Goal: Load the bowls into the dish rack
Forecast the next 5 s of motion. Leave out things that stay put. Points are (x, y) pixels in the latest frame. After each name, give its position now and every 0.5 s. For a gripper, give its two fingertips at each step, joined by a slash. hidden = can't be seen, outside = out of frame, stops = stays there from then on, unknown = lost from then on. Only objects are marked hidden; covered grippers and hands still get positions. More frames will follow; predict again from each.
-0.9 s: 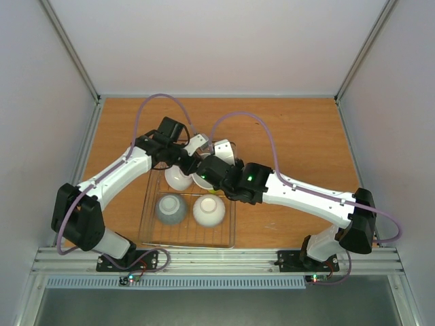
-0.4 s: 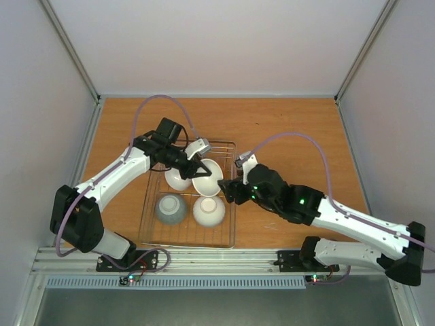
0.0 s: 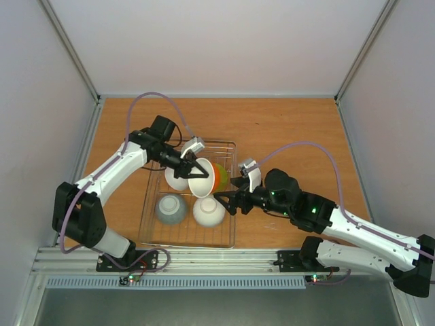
orange bowl with white interior: (204, 178) (203, 180) (202, 179) (207, 178) (214, 177) (202, 202) (199, 216) (194, 218) (199, 217) stops
wire dish rack: (190, 194) (190, 194) (190, 194) (190, 194) (190, 194) (190, 194) (190, 193) (192, 192) (199, 190) stops
grey bowl: (171, 209) (171, 209) (171, 209) (171, 209) (171, 209) (171, 209) (171, 208) (173, 208) (180, 207) stops
off-white bowl: (209, 211) (209, 211) (209, 211) (209, 211) (209, 211) hidden (209, 210) (215, 207) (222, 202) stops
robot's left gripper: (209, 172)/(209, 174) (210, 176)/(209, 178) (208, 174)/(208, 176) (211, 171)/(210, 175) (199, 154)/(203, 169) (180, 136)/(194, 151) stops
robot's right gripper: (214, 198)/(227, 175) (208, 199)/(220, 175) (202, 194)/(209, 181) (204, 194)/(212, 179) (212, 192)/(221, 175) (199, 218)/(204, 197) (201, 232)/(201, 212) (195, 231)/(195, 212) (205, 231)/(203, 212) (207, 232)/(205, 213) (208, 234)/(205, 209)

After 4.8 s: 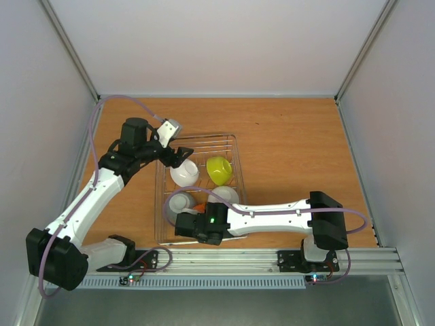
robot's right gripper: (208, 233)/(205, 211) (209, 234)/(205, 209) (213, 236)/(211, 209) (213, 228)/(214, 202) (221, 191)/(227, 180) (215, 207)/(215, 207) (197, 238)/(197, 238) (193, 236)/(193, 236) (193, 228)/(193, 228) (197, 228)/(197, 228) (200, 226)/(204, 215)

